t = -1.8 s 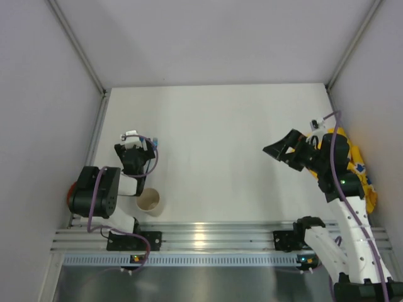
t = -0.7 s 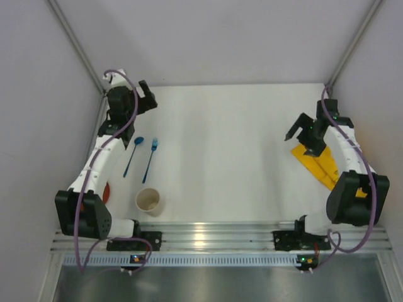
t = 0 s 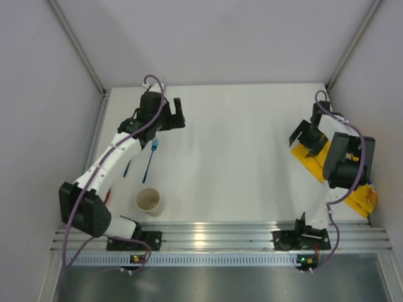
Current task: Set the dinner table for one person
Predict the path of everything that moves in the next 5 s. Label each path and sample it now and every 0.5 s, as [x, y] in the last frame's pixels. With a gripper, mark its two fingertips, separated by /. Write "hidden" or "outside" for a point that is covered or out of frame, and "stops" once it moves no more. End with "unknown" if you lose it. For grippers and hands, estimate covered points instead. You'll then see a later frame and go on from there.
yellow Pikachu placemat: [336, 169] [336, 169] [335, 169] [335, 169] [329, 167] [231, 147] [220, 144] [215, 142] stops
robot's left gripper: [162, 122]/[183, 119] [157, 122]/[178, 120] [160, 125]/[181, 123] [161, 126]/[182, 125] [161, 126]/[182, 126] [166, 127]/[186, 125] [170, 138]/[190, 134] [171, 149]/[190, 144] [173, 163]/[188, 159] [176, 160]/[186, 157] [184, 155]/[184, 155]
robot's right gripper: [292, 146]/[306, 156] [289, 148]/[291, 149] [285, 150]/[291, 151] [288, 153]/[289, 154] [280, 153]/[280, 153] [192, 116]/[207, 126] [246, 116]/[260, 128] [254, 132]/[272, 140] [246, 139]/[257, 143] [249, 144]/[251, 145] [250, 145]/[251, 145]

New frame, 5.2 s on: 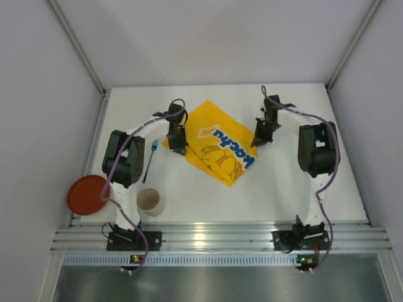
yellow Pikachu placemat: [216, 142] [222, 147] [227, 151] [229, 153] [229, 156] [229, 156] [230, 153] stops
robot's left gripper: [185, 154]/[185, 154] [183, 147]/[183, 147] [168, 142]/[168, 142] [166, 141]/[166, 141] [156, 131]/[175, 132] [164, 142]/[182, 142] [155, 141]/[175, 140] [147, 140]/[168, 138] [124, 161]/[144, 154] [127, 163]/[146, 155] [117, 164]/[135, 155]
robot's right gripper: [253, 147]/[253, 147] [272, 161]/[272, 161] [287, 176]/[287, 176] [291, 183]/[291, 183] [289, 153]/[307, 164] [269, 136]/[269, 136] [267, 133]/[267, 133] [261, 126]/[271, 132] [211, 129]/[230, 131] [173, 169]/[187, 160] [158, 200]/[170, 187]

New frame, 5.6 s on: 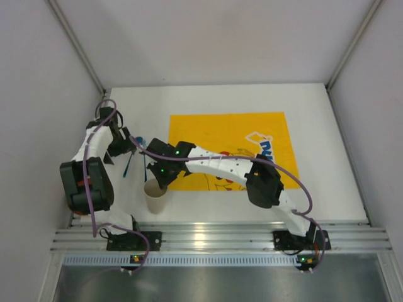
beige cup: [156, 196] [205, 157] [263, 115] stops
blue fork: [145, 159] [145, 159] [145, 159] [145, 159] [145, 159] [145, 156] [160, 152] [183, 147] stops
robot's left gripper: [113, 163]/[132, 154] [122, 161]/[140, 154] [137, 172]/[154, 166] [139, 171]/[155, 165] [140, 165]/[151, 161] [146, 155]/[146, 155] [150, 129]/[150, 129] [184, 143]/[184, 143] [170, 145]/[188, 143] [121, 153]/[139, 146] [123, 155]/[139, 149]
robot's right gripper: [162, 187]/[162, 187] [217, 117]/[217, 117] [273, 113]/[274, 113] [265, 119]/[285, 121] [278, 102]/[302, 108] [277, 124]/[302, 129] [278, 120]/[303, 125] [281, 134]/[306, 139] [281, 137]/[306, 141] [280, 140]/[305, 144] [279, 140]/[304, 145]

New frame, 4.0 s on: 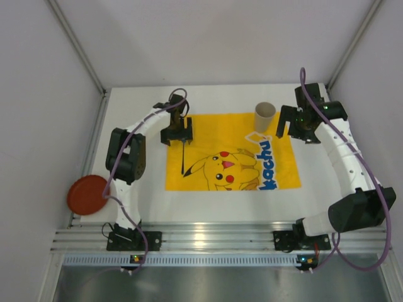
blue spoon: hidden hidden [131, 154] [136, 151] [154, 141] [186, 134] [219, 126] [248, 130] [265, 144] [271, 155] [272, 156]
robot's left gripper: [170, 145]/[188, 143] [121, 153]/[139, 146] [123, 155]/[139, 149] [133, 150]/[133, 150] [161, 133]/[161, 133] [220, 120]/[220, 120] [231, 118]/[231, 118] [215, 130]/[232, 123] [174, 142]/[192, 134] [162, 144]/[180, 136] [150, 144]/[169, 136]
robot's right gripper: [281, 137]/[306, 141] [280, 140]/[305, 144] [279, 140]/[304, 145] [279, 141]/[304, 145] [244, 135]/[267, 136] [220, 144]/[235, 150] [225, 143]/[226, 143] [248, 150]/[248, 150] [276, 171]/[276, 171] [278, 172]/[279, 171] [262, 166]/[285, 162]

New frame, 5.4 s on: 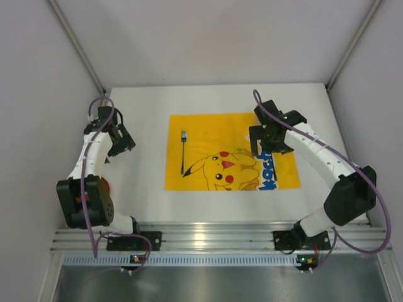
red plate: [88, 194] [88, 194] [90, 192] [135, 165] [181, 138] [212, 144] [220, 154] stops
robot's left gripper: [110, 161]/[129, 150] [98, 192]/[114, 179] [107, 183]/[107, 183] [115, 154]/[115, 154] [193, 119]/[193, 119] [234, 143]/[234, 143] [238, 162]/[238, 162] [236, 162]/[246, 164] [231, 145]/[252, 148] [175, 139]/[196, 135] [145, 149]/[168, 142]
robot's right gripper: [258, 155]/[281, 152] [256, 158]/[279, 154] [255, 159]/[278, 155] [256, 159]/[279, 156] [263, 153]/[288, 153] [275, 164]/[301, 167] [276, 164]/[302, 167] [277, 165]/[302, 167] [274, 156]/[299, 159] [263, 152]/[284, 156] [248, 164]/[266, 169]

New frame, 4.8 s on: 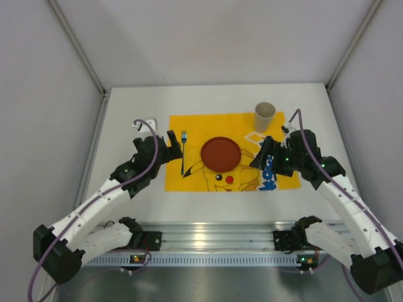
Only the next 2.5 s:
robot's left gripper: [157, 149]/[179, 144] [136, 159]/[158, 151] [131, 166]/[153, 159] [129, 161]/[153, 157] [132, 159]/[155, 158] [151, 159]/[173, 162]
robot's right gripper: [251, 164]/[270, 168] [246, 162]/[263, 166] [254, 154]/[274, 157] [272, 150]/[292, 156] [276, 153]/[297, 161] [274, 150]/[295, 158]

